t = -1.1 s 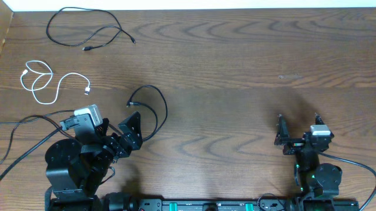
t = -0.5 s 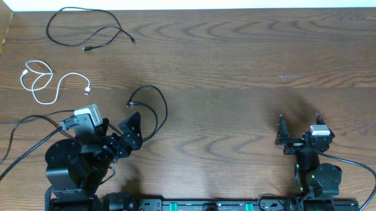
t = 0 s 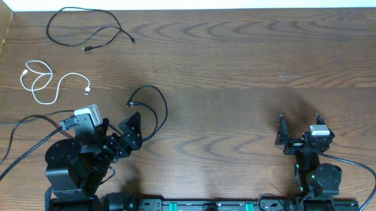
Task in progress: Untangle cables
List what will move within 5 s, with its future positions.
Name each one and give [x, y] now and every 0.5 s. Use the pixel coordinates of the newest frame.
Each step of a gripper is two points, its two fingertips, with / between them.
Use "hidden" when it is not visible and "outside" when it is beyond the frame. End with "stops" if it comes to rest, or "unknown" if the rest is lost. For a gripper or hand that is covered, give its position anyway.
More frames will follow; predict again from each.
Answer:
robot's left gripper: [110, 117]/[140, 113] [110, 117]/[140, 113] [113, 120]/[142, 117] [114, 113]/[146, 119] [118, 114]/[150, 122] [121, 112]/[152, 120] [113, 113]/[145, 116] [111, 119]/[142, 119] stops

